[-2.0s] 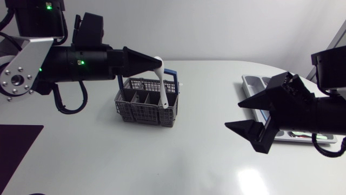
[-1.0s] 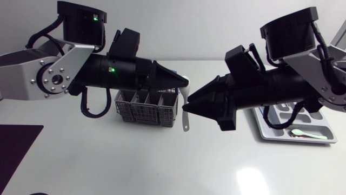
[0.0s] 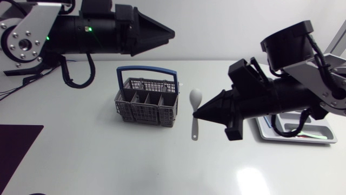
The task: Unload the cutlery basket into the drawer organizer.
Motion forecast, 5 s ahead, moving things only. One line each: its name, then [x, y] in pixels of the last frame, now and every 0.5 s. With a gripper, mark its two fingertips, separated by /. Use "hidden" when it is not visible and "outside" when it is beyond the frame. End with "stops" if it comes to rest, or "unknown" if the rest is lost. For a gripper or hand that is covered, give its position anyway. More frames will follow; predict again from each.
white plastic spoon: [195, 113] [278, 109] [314, 121] [306, 132] stops
grey cutlery basket with blue handle: [147, 99] [147, 99] [147, 99] [147, 99] [147, 99] [149, 99] [161, 99] [170, 100] stops
robot's left gripper: [169, 39]/[176, 33] [126, 45]/[135, 44] [111, 63]/[122, 64] [90, 69]/[102, 71] [91, 89]/[100, 90] [112, 93]/[121, 96] [127, 96]/[135, 100] [134, 99]/[143, 104] [129, 98]/[138, 103] [128, 101]/[137, 106] [129, 101]/[138, 106]
robot's right gripper: [193, 116]/[193, 116] [275, 111]/[275, 111] [311, 124]/[311, 124] [311, 133]/[317, 126] [295, 118]/[311, 99] [217, 113]/[232, 98] [194, 105]/[208, 95] [200, 106]/[210, 100] [197, 109]/[206, 102] [198, 110]/[207, 103] [199, 113]/[210, 105]

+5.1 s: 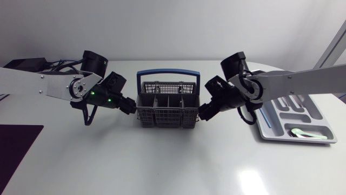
robot's left gripper: [129, 101]/[139, 106] [125, 103]/[135, 107] [93, 86]/[111, 93] [61, 82]/[86, 89] [48, 90]/[78, 100] [45, 108]/[75, 114] [42, 118]/[72, 120] stops
robot's right gripper: [198, 114]/[210, 105] [201, 115]/[215, 105] [224, 107]/[244, 95] [259, 101]/[288, 91] [275, 108]/[309, 99] [274, 117]/[306, 115] [272, 121]/[302, 121] stops

